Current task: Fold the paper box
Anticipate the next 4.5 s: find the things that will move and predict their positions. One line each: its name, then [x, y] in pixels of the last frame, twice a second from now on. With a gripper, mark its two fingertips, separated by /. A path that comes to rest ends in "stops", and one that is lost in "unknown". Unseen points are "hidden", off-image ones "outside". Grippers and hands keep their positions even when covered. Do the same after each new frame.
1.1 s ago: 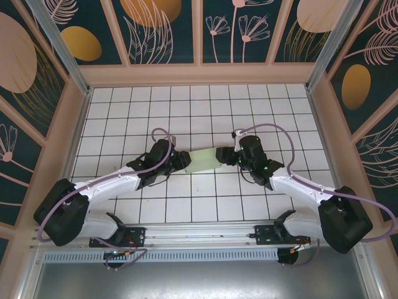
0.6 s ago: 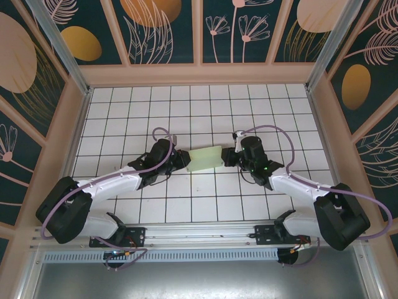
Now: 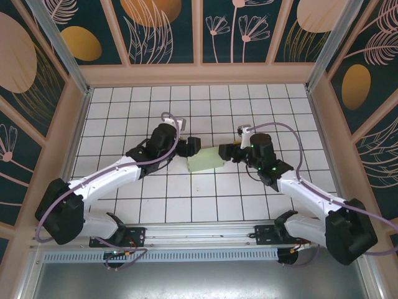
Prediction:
light green paper box: [206, 159] [206, 159] [206, 159] [204, 156] hidden hidden hidden [197, 146] stops
robot's left gripper: [183, 139]/[198, 141] [212, 135]/[220, 149] [217, 147]/[220, 159] [216, 147]/[218, 154] [208, 138]/[210, 145] [210, 132]/[212, 150] [173, 117]/[192, 133] [106, 143]/[130, 141] [106, 141]/[128, 138] [106, 138]/[128, 135]
robot's right gripper: [220, 146]/[233, 143] [240, 139]/[254, 139] [241, 143]/[256, 142] [240, 145]/[254, 145] [241, 147]/[254, 147] [241, 146]/[255, 147] [250, 132]/[268, 134] [269, 127]/[289, 132] [271, 138]/[291, 143] [270, 135]/[291, 139]

